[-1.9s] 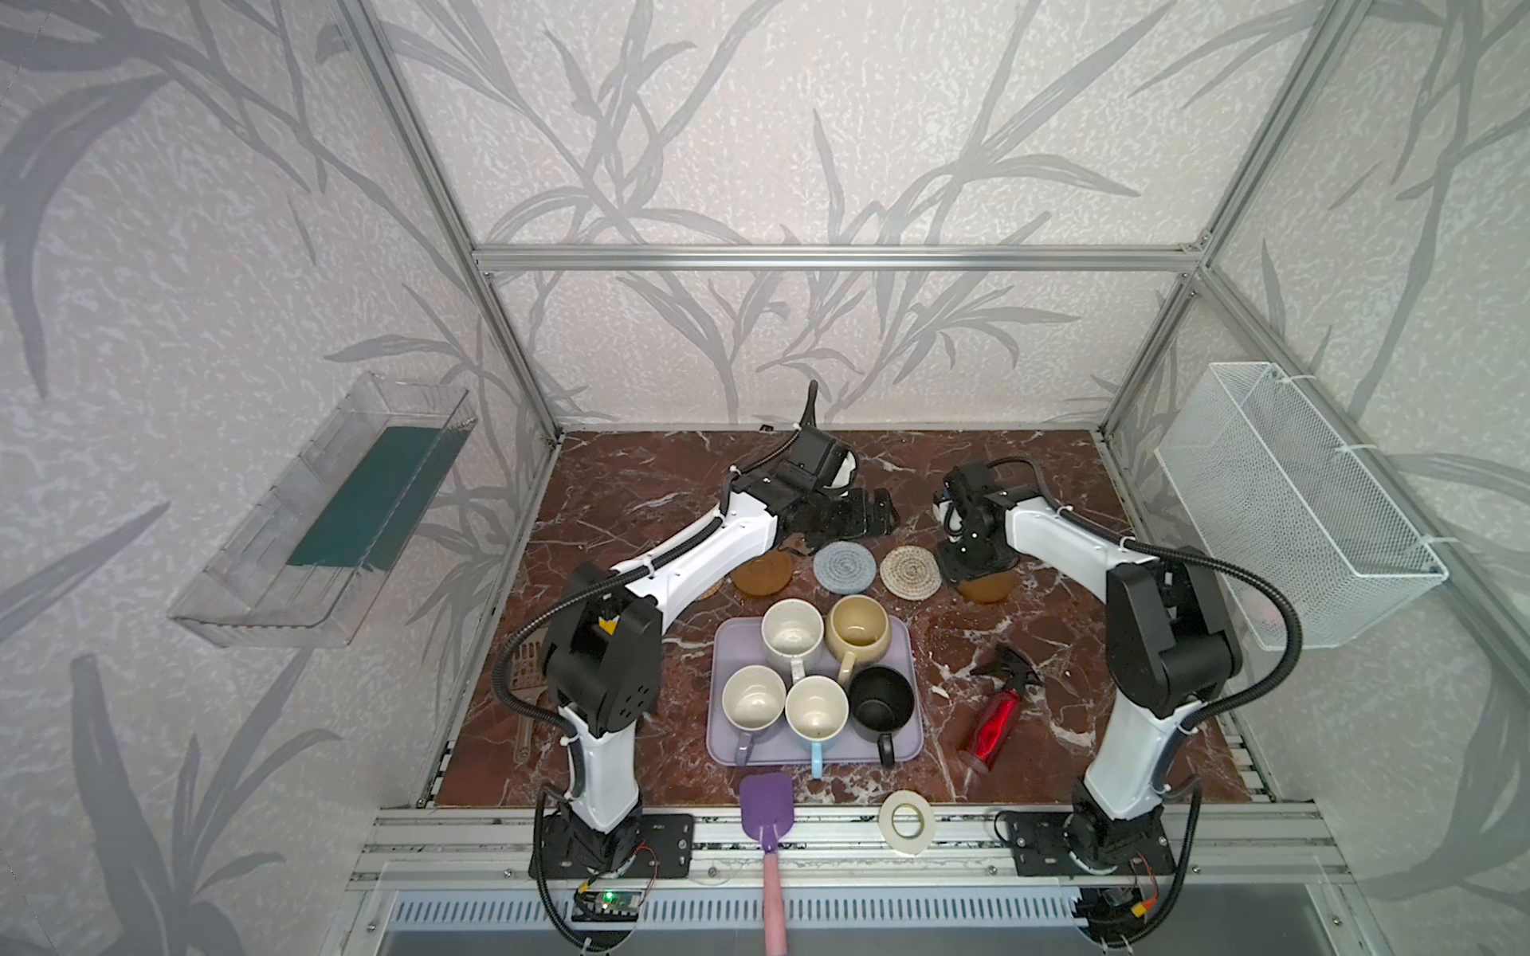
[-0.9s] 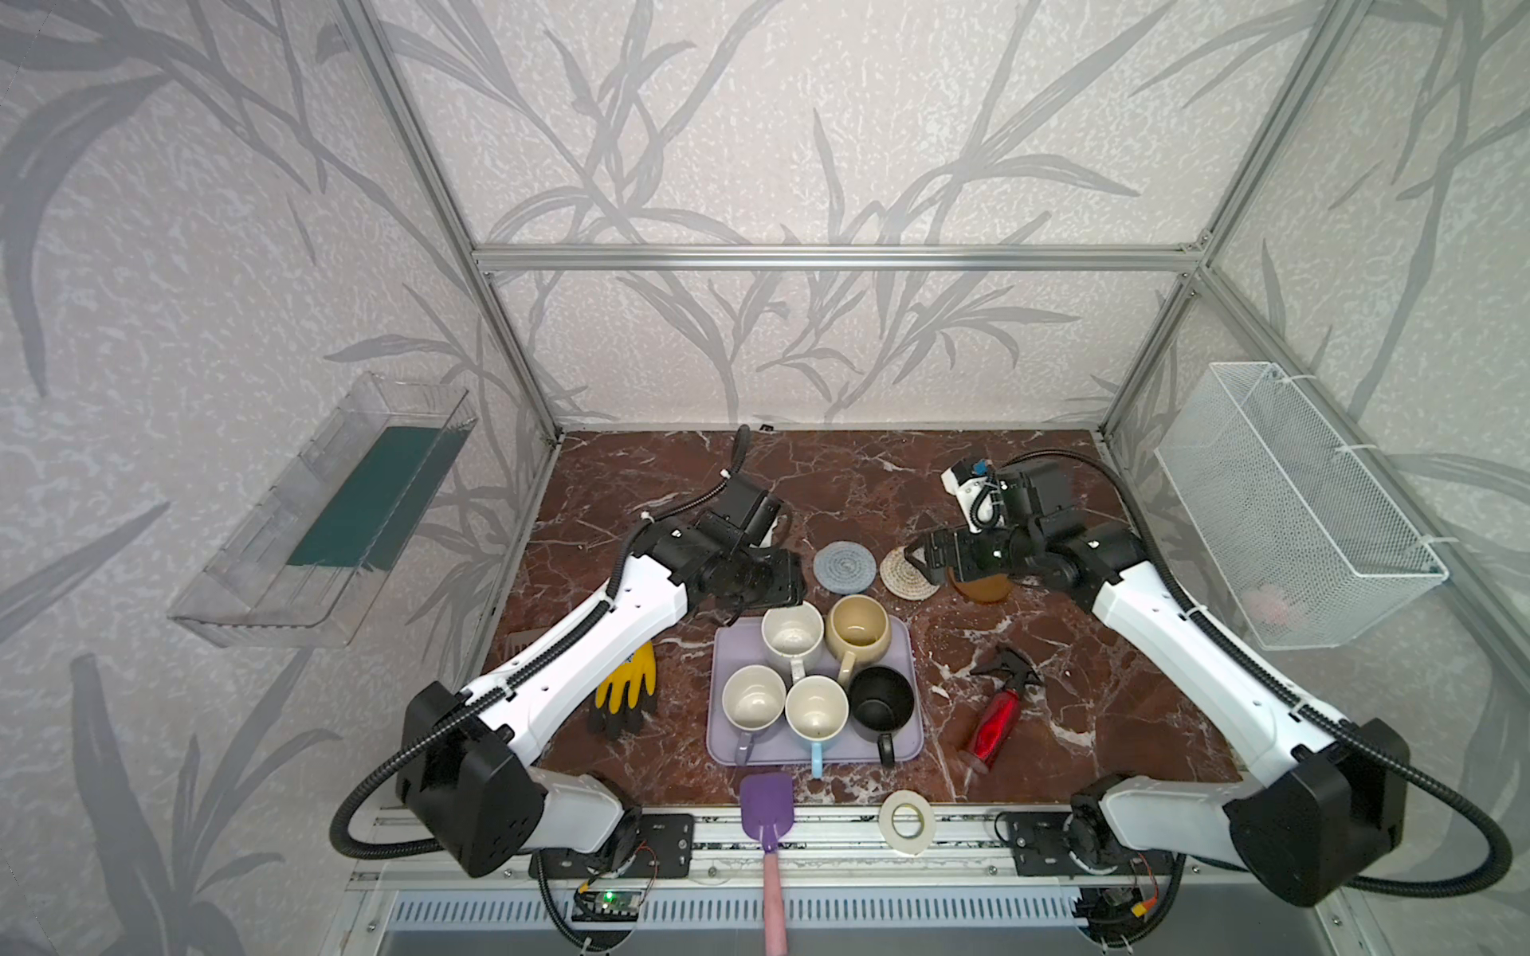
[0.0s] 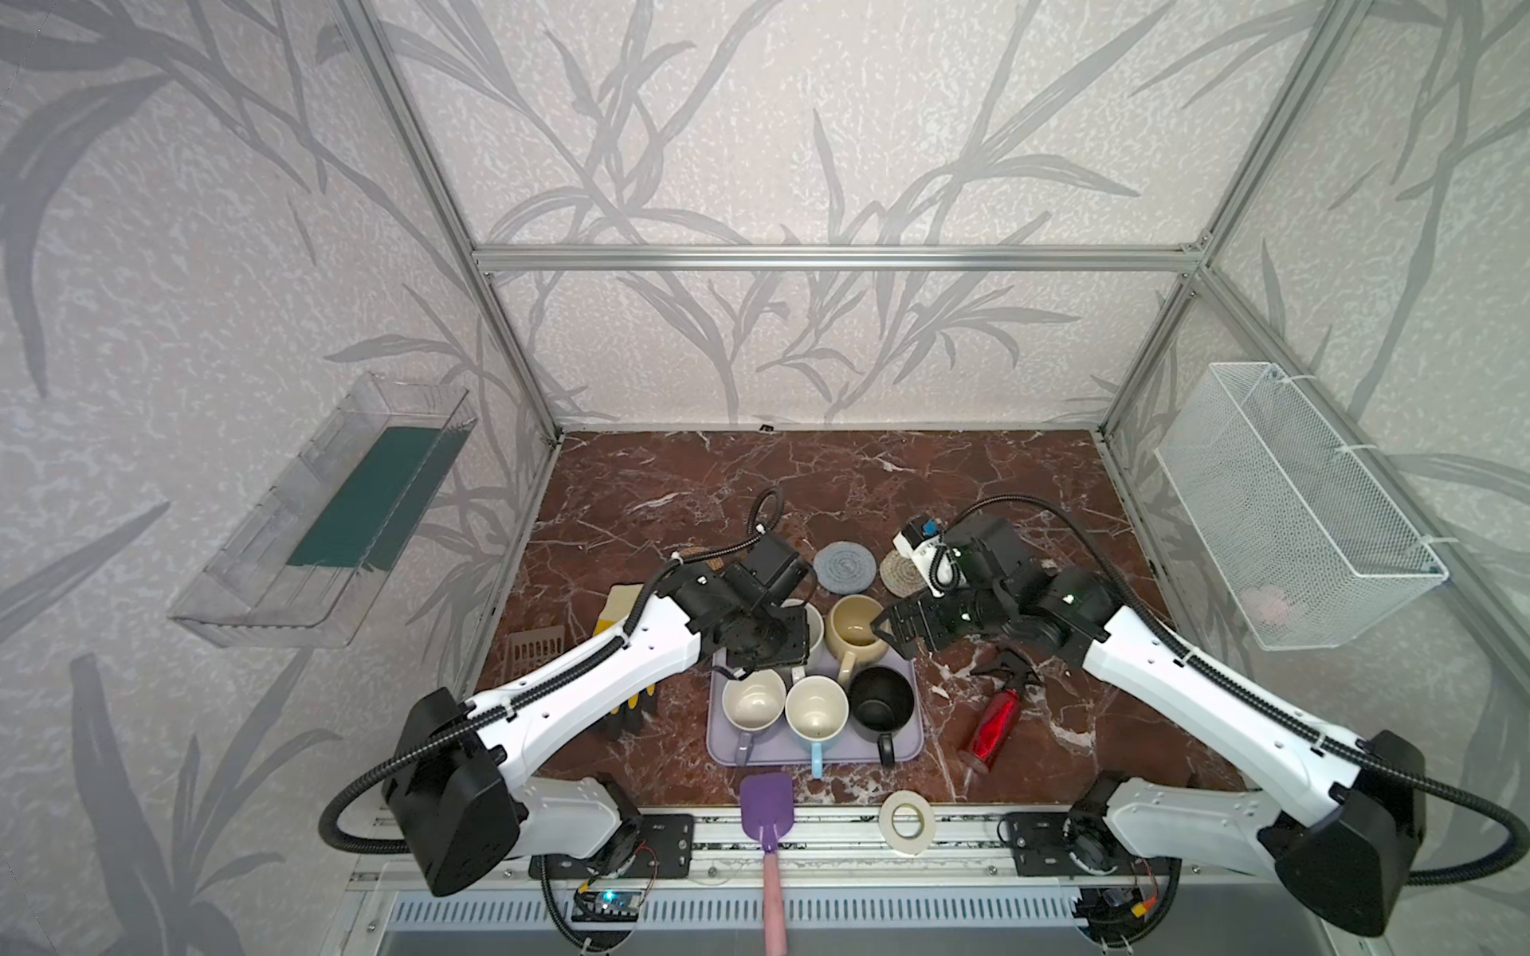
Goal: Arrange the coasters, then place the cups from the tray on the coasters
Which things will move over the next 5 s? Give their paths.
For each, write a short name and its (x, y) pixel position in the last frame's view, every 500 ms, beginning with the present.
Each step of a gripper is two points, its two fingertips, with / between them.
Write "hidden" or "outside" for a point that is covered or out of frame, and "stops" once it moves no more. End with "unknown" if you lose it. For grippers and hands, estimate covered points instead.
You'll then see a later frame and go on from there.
white speckled mug: (791, 636) (791, 636) (791, 636) hidden hidden hidden hidden hidden (786, 607) (747, 578) (718, 553)
robot's left gripper: (781, 656)/(808, 652) (785, 666)/(806, 663) (786, 670)/(807, 668) (789, 671)/(806, 670) (790, 672)/(802, 672) (789, 672)/(801, 672) (784, 667)/(795, 667) (782, 657)/(793, 657) (778, 640)/(789, 641) (742, 607)/(754, 607) (704, 573)/(716, 573)
robot's right gripper: (872, 630)/(921, 605) (875, 637)/(924, 614) (873, 648)/(920, 623) (871, 646)/(917, 620) (868, 643)/(915, 616) (868, 641)/(915, 614) (868, 640)/(916, 613) (864, 636)/(911, 608) (856, 627)/(900, 599) (824, 621)/(866, 588) (788, 585)/(833, 559)

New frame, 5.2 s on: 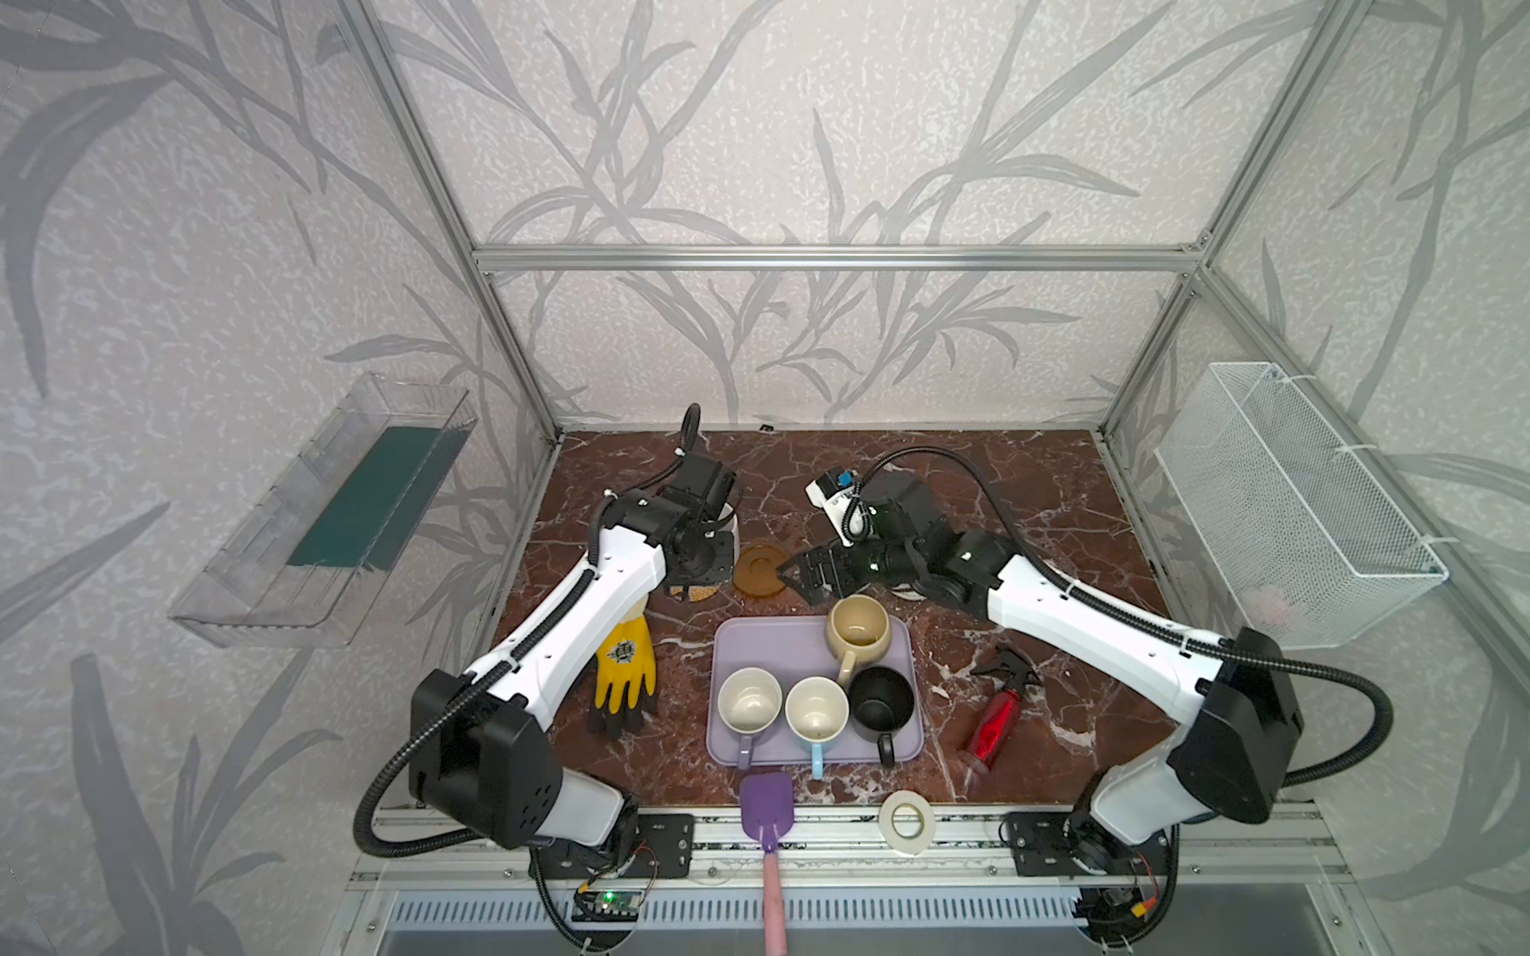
robot's left gripper: (698, 569)/(710, 568) (689, 565)/(700, 566) (678, 577)/(688, 577) (682, 570)/(693, 569) (682, 572)/(692, 572) (684, 576)/(694, 575) (680, 583)/(696, 582) (674, 589)/(690, 587) (660, 573)/(701, 568) (656, 550)/(718, 531) (712, 580)/(760, 557)
robot's right gripper: (777, 575)/(823, 551) (758, 567)/(804, 547) (748, 570)/(793, 551) (745, 571)/(790, 552) (741, 573)/(785, 554) (742, 574)/(785, 556) (739, 574)/(782, 556) (740, 575)/(784, 558) (757, 565)/(805, 546) (860, 564)/(916, 555) (865, 633)/(921, 624)

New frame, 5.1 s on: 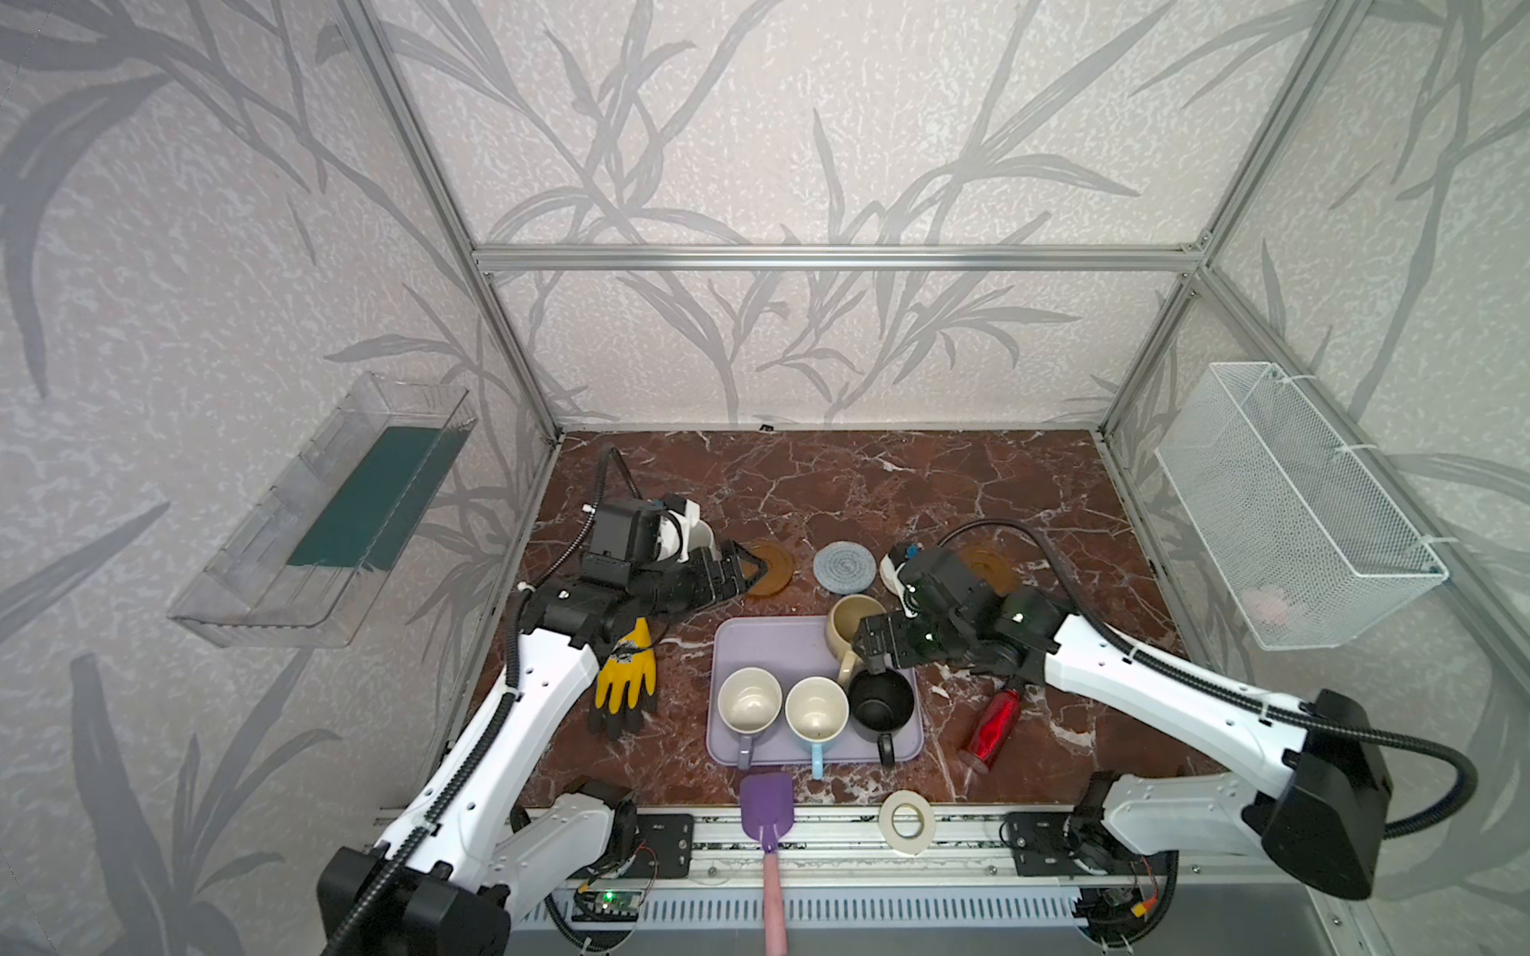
robot's left gripper: (720, 590)/(766, 568) (726, 613)/(772, 593) (730, 619)/(776, 599) (734, 622)/(780, 601) (739, 616)/(783, 595) (741, 612)/(785, 589) (740, 607)/(784, 585) (741, 604)/(786, 583) stops
robot's right gripper: (855, 643)/(912, 633) (837, 651)/(894, 642) (838, 655)/(890, 646) (844, 658)/(886, 650) (851, 661)/(882, 655) (859, 661)/(878, 657) (856, 654)/(869, 651) (853, 654)/(865, 651) (850, 646)/(861, 644) stops

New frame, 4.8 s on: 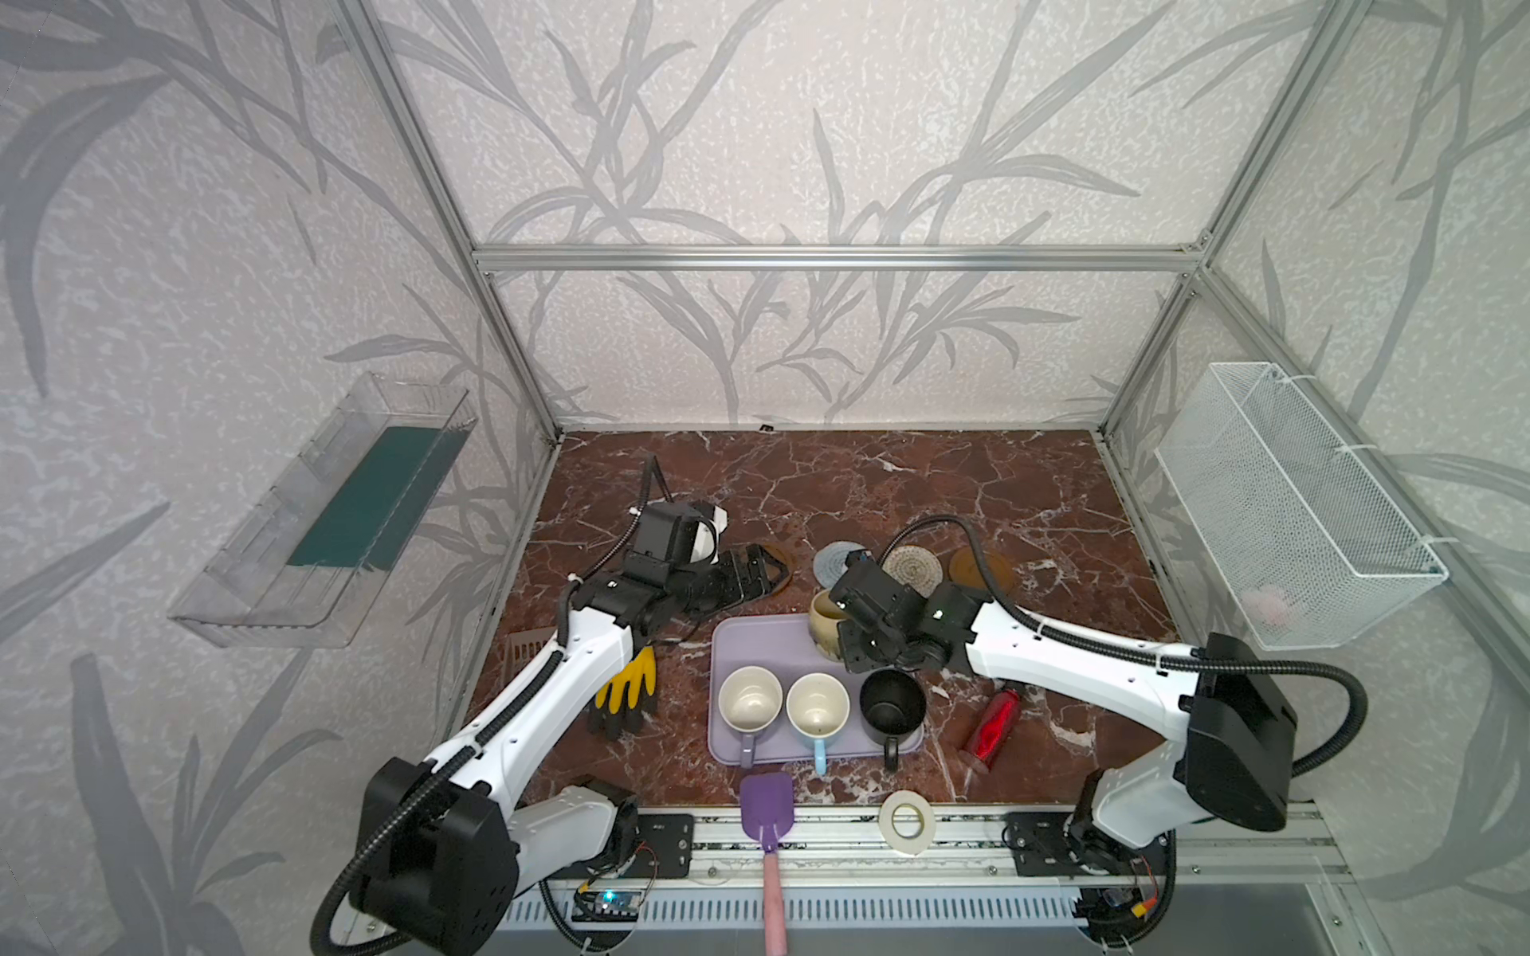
tan mug: (839, 621) (830, 611) (801, 588) (763, 575) (758, 565) stops
robot's left gripper: (742, 592)/(787, 572) (741, 592)/(786, 571) (723, 578)/(765, 554) (687, 566)/(729, 534) (689, 564)/(730, 532) (691, 566)/(731, 534) stops
robot's right gripper: (848, 643)/(859, 641) (845, 634)/(857, 631) (809, 604)/(820, 600) (765, 586)/(776, 583) (758, 566)/(768, 563) (755, 559)/(766, 557) (755, 559)/(765, 557) (760, 580)/(771, 578) stops

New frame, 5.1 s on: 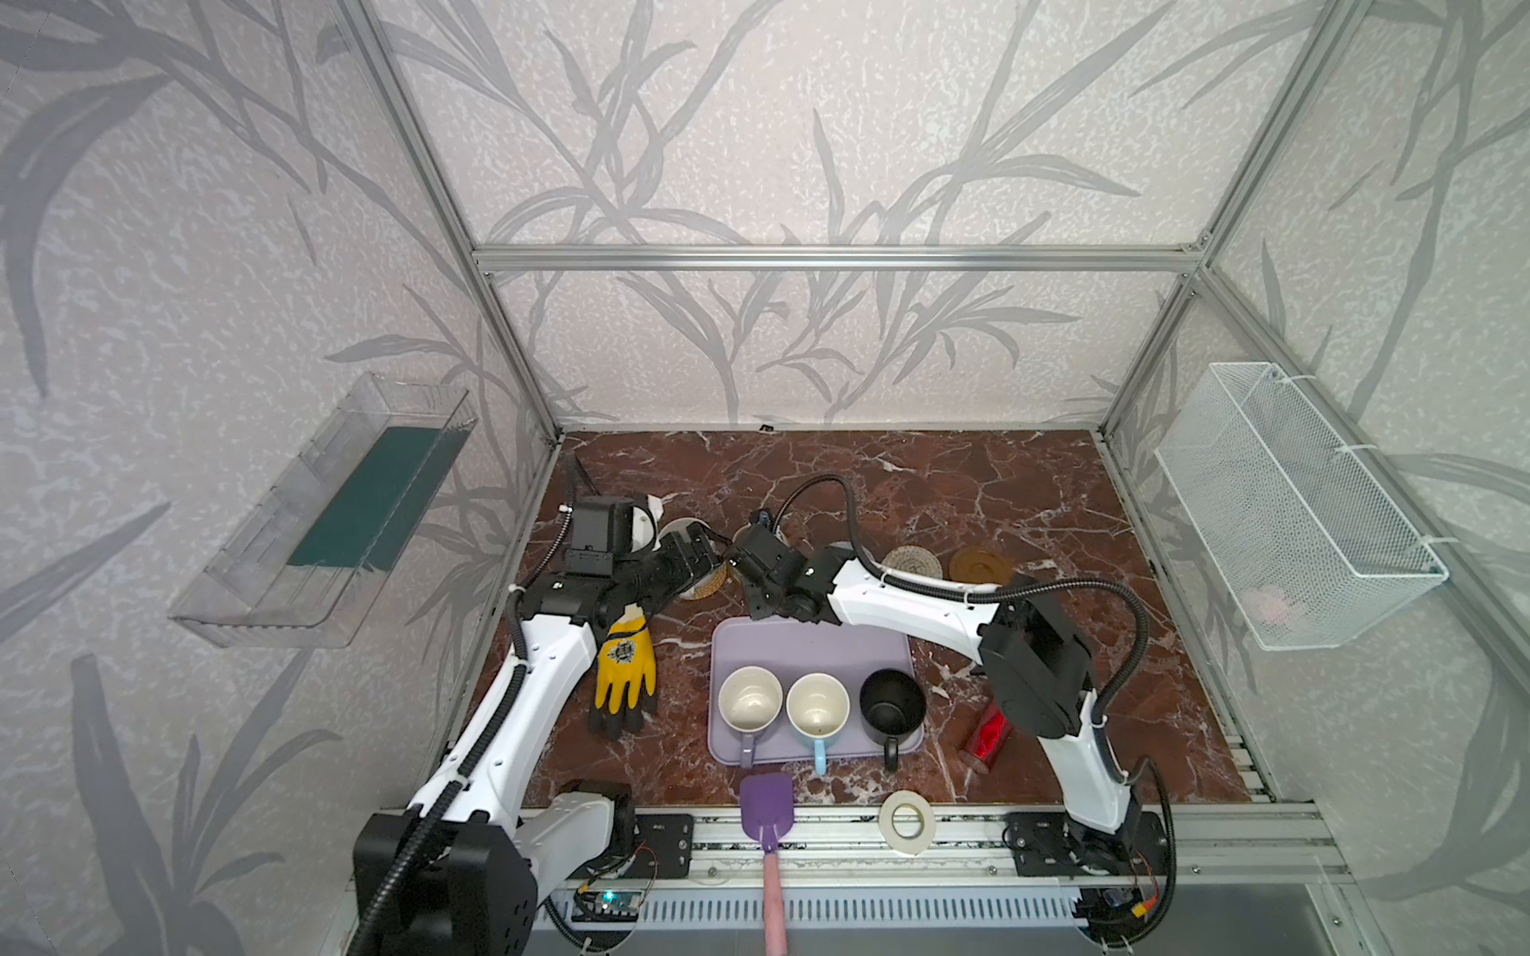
robot's left gripper: (691, 576)/(731, 545) (688, 575)/(728, 544) (683, 573)/(723, 542) (682, 575)/(723, 543) (683, 577)/(723, 545) (685, 592)/(728, 560) (701, 643)/(762, 632) (710, 682)/(774, 685) (706, 722)/(768, 731) (715, 751)/(755, 754) (722, 751)/(752, 755)
robot's right gripper: (758, 586)/(778, 581) (761, 586)/(771, 584) (762, 584)/(772, 582) (752, 587)/(775, 583) (747, 591)/(770, 587) (759, 584)/(800, 572) (788, 605)/(847, 575) (803, 647)/(855, 611) (802, 653)/(853, 618) (800, 671)/(848, 637) (799, 667)/(848, 638)

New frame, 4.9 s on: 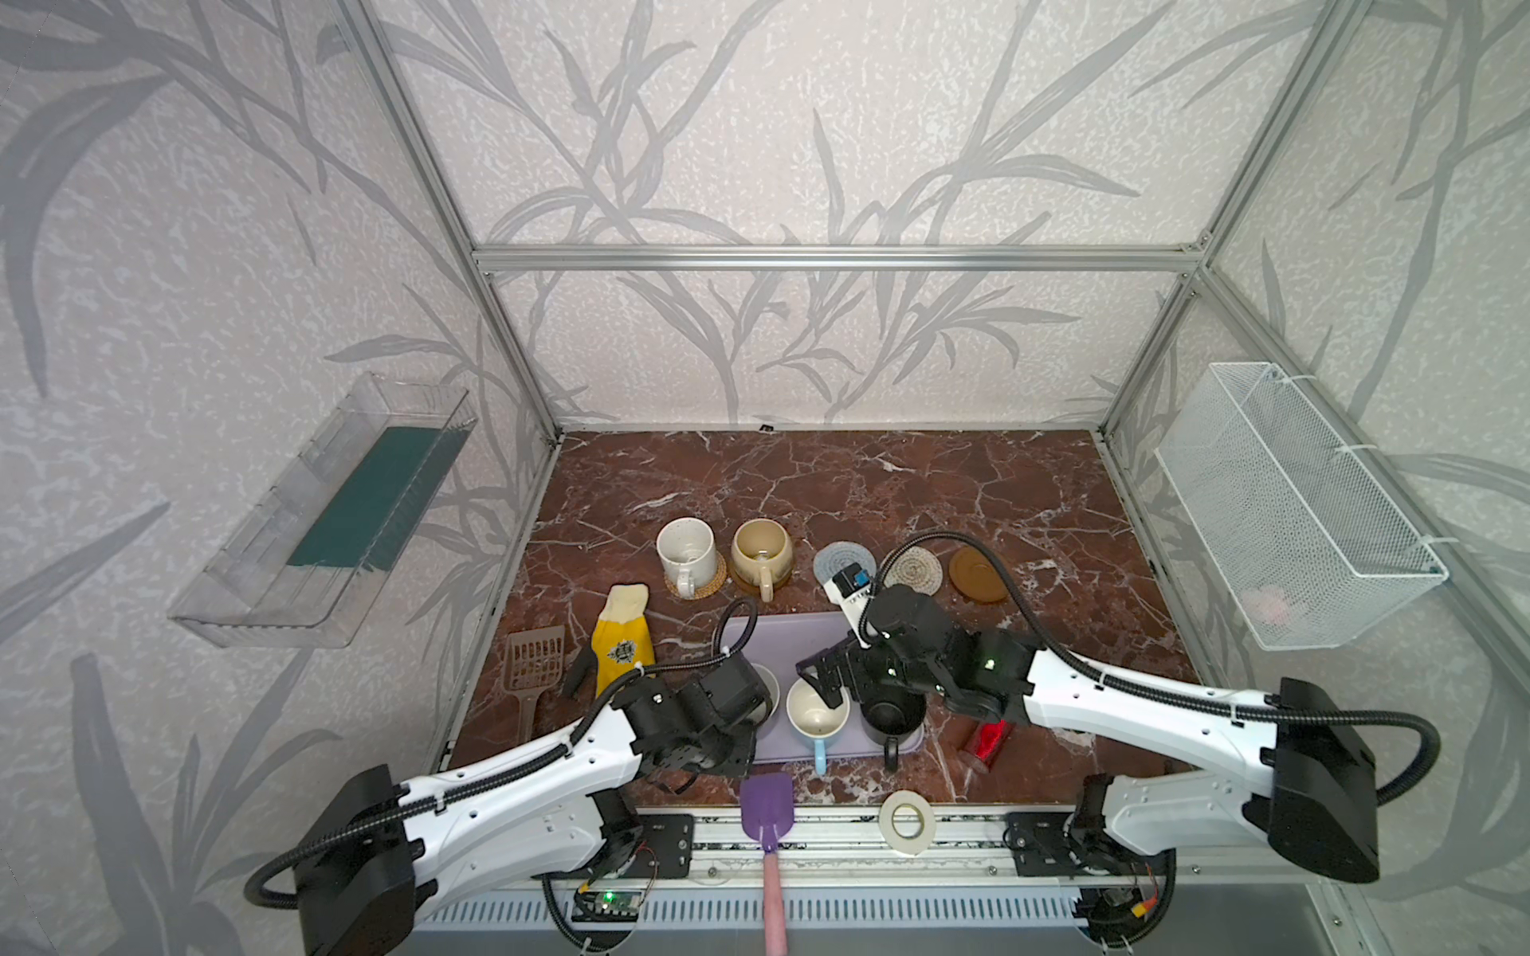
lavender mug with white interior: (748, 698) (746, 698) (742, 694) (739, 691) hidden hidden hidden (846, 554) stops
robot's left gripper: (722, 751)/(752, 755) (729, 749)/(752, 752) (731, 743)/(743, 745) (730, 737)/(738, 739) (733, 680)/(742, 681) (767, 610)/(776, 611) (819, 569)/(828, 571) (840, 573)/(848, 574) stops
robot's right gripper: (799, 667)/(848, 637) (800, 668)/(849, 639) (801, 666)/(850, 638) (800, 664)/(850, 636) (810, 660)/(859, 632) (845, 625)/(900, 604) (887, 582)/(945, 571) (902, 571)/(957, 562) stops

